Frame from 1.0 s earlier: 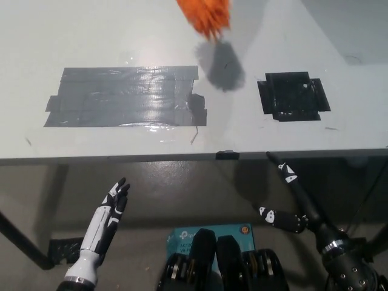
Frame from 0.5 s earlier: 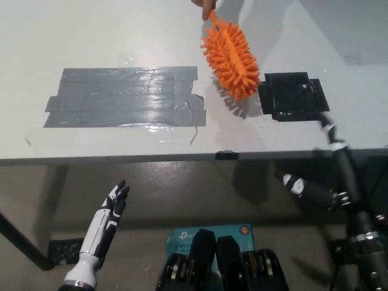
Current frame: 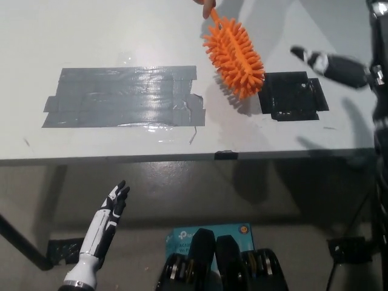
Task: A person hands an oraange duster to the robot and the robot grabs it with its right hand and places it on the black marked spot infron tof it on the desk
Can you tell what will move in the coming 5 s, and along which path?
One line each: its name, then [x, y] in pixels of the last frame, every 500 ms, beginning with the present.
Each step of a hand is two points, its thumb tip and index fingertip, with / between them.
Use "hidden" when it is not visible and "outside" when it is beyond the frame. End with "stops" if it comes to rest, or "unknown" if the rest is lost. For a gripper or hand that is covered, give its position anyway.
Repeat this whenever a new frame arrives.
orange duster: [230, 49] [235, 47] [239, 44] [236, 44] [239, 49] [248, 40] [259, 11] [324, 5] [330, 16] [298, 58] [283, 88]
left robot hand: [124, 201]/[129, 187] [124, 201]/[130, 187] [125, 200]/[130, 186] [126, 197]/[131, 183] [126, 193]/[131, 178] [125, 190]/[130, 176] [124, 190]/[129, 175] [120, 187]/[125, 173] [120, 184]/[124, 169] [124, 184]/[125, 167] [129, 185]/[125, 168]
right robot hand: [292, 50]/[361, 0] [252, 44]/[282, 0] [227, 58]/[249, 11] [215, 73]/[239, 33] [222, 78]/[243, 52] [242, 65]/[253, 43] [250, 30]/[265, 3] [316, 8]/[331, 1] [321, 30]/[339, 10] [290, 83]/[306, 50] [277, 107]/[286, 69]
human hand: [206, 18]/[215, 6] [209, 16]/[217, 4] [211, 14]/[219, 3] [210, 12]/[218, 2] [213, 18]/[218, 6] [221, 18]/[214, 6] outside outside outside outside outside

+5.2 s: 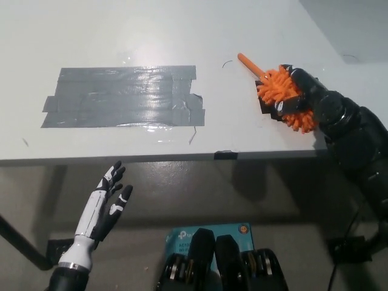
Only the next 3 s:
left robot hand: [130, 186]/[125, 168] [131, 188]/[125, 170] [120, 187]/[125, 172] [122, 184]/[127, 171] [124, 188]/[128, 177] [126, 198]/[130, 186] [127, 202]/[130, 189]
right robot hand: [275, 107]/[283, 67] [273, 115]/[280, 60] [269, 78]/[283, 14] [276, 105]/[296, 29] [291, 179]/[317, 118] [277, 216]/[297, 169] [273, 222]/[290, 172]

